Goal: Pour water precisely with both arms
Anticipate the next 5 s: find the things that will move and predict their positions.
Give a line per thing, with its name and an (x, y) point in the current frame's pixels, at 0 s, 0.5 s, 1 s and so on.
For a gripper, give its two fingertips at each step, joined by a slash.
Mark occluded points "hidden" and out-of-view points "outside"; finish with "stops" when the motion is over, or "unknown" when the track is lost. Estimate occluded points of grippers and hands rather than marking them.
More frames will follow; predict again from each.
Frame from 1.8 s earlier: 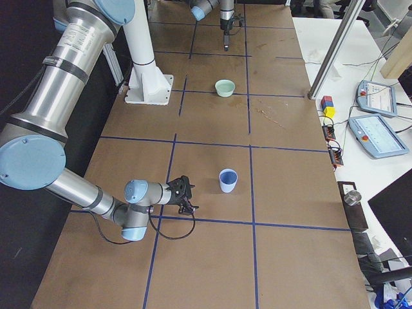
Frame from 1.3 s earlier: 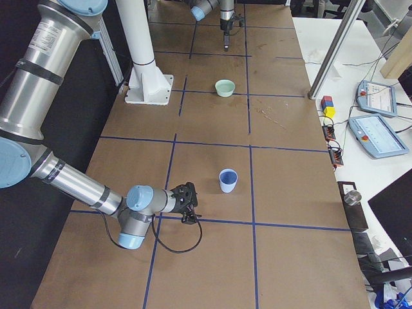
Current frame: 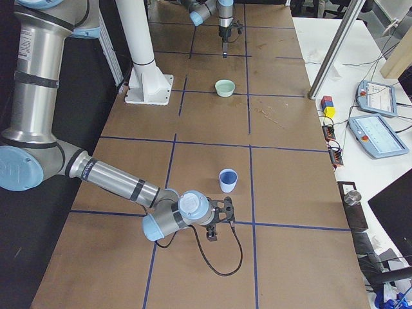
pale green bowl: (225, 88) (225, 88) (225, 88) (225, 88) (225, 88) (225, 88) (226, 88) (228, 83) (234, 65) (240, 48) (235, 35)
robot's left gripper: (226, 52)/(226, 58) (225, 56)/(226, 63) (226, 61)/(228, 67) (227, 70)/(229, 77) (225, 77)/(227, 84) (225, 83)/(227, 86) (225, 85)/(226, 86) (227, 82)/(227, 82) (233, 65)/(233, 66) (241, 45)/(241, 45) (240, 28)/(240, 28)
robot's right gripper: (212, 211)/(215, 233) (216, 209)/(218, 231) (212, 203)/(214, 226) stops

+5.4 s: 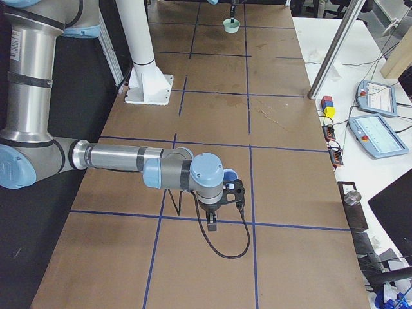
pale green bowl: (232, 26) (231, 27) (230, 29) (229, 32) (227, 35) stops
robot's left gripper: (234, 24)/(234, 24) (232, 25)/(232, 25) (233, 26)/(233, 26) (231, 30)/(231, 30) (229, 33)/(229, 34) (229, 33)/(228, 35) (232, 28)/(229, 32) (237, 17)/(234, 21) (238, 1)/(235, 6) outside outside

